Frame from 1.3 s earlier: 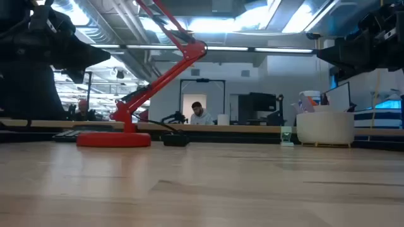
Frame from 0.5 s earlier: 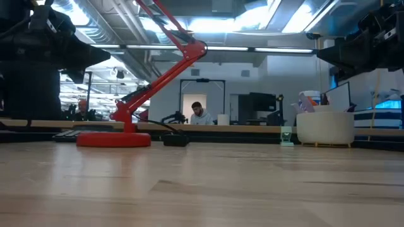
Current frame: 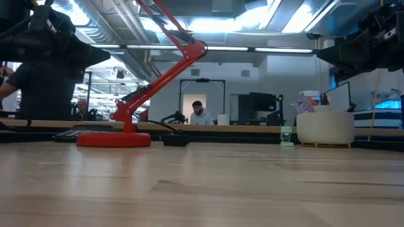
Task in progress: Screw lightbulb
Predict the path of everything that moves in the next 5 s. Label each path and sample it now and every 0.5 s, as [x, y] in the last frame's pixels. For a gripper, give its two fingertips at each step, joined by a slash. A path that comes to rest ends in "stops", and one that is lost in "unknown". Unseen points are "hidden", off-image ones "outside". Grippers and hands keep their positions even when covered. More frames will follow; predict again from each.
robot's left gripper: [108, 57]/[108, 57] [108, 57]/[108, 57] [108, 57]/[108, 57] [109, 56]/[109, 56] [110, 55]/[110, 55] [111, 41]/[111, 41] outside outside outside outside outside
robot's right gripper: [311, 59]/[310, 60] [311, 59]/[310, 60] [311, 59]/[310, 60] [314, 55]/[312, 56] [319, 47]/[317, 50] [322, 43]/[320, 46] [331, 26]/[329, 29] [338, 3]/[335, 6] outside outside outside

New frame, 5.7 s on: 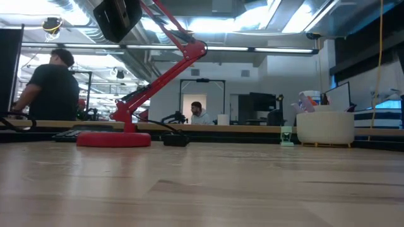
white lightbulb: hidden hidden [400, 82] [354, 46] [311, 46] [314, 51] [315, 82] [302, 103] hidden hidden hidden
robot's left gripper: outside outside [206, 22]/outside [205, 1]/outside [205, 5]/outside [209, 7]/outside [207, 20]/outside [203, 26]/outside [201, 29]/outside outside outside
robot's right gripper: outside outside outside [374, 88]/[353, 94] [341, 85]/[326, 92] [342, 85]/[326, 92] [342, 89]/[326, 95] [330, 150]/[316, 150] [290, 37]/[283, 48] outside outside

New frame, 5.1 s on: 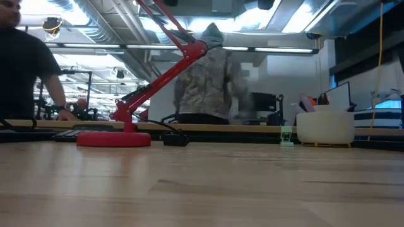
white lightbulb: hidden hidden hidden hidden hidden [202, 8] [201, 8] [198, 8] hidden hidden [260, 3]
robot's left gripper: outside outside outside outside [204, 27]/[206, 9] [200, 35]/[203, 19] [198, 36]/[200, 20] [197, 40]/[199, 18] [172, 38]/[172, 11] [90, 66]/[96, 63] [97, 81]/[102, 76]
robot's right gripper: outside outside outside outside outside/[241, 7] outside/[204, 20] outside/[193, 26] outside/[193, 21] outside outside outside/[252, 5]

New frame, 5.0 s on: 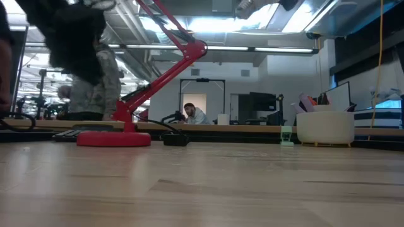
red desk lamp: [145, 90] [145, 90] [145, 90] [143, 93] [136, 95] stops
white lightbulb: [260, 3] [256, 5] [250, 4] [248, 4] [239, 3] hidden hidden hidden hidden hidden hidden
robot's left gripper: [97, 81]/[102, 76] [120, 88]/[125, 88] [115, 113]/[119, 113] [117, 120]/[120, 117] [120, 124]/[121, 119] [115, 56]/[116, 48] outside outside outside outside outside
robot's right gripper: outside/[252, 5] outside/[245, 15] outside/[239, 10] outside/[238, 11] outside/[235, 7] outside outside outside outside outside outside

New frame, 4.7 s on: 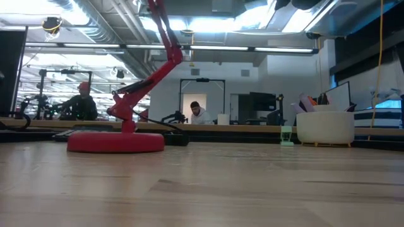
red desk lamp: [134, 96] [134, 96] [134, 96] [133, 97] [133, 97] [133, 97] [133, 97] [119, 98] [104, 100] [96, 101] [96, 101]

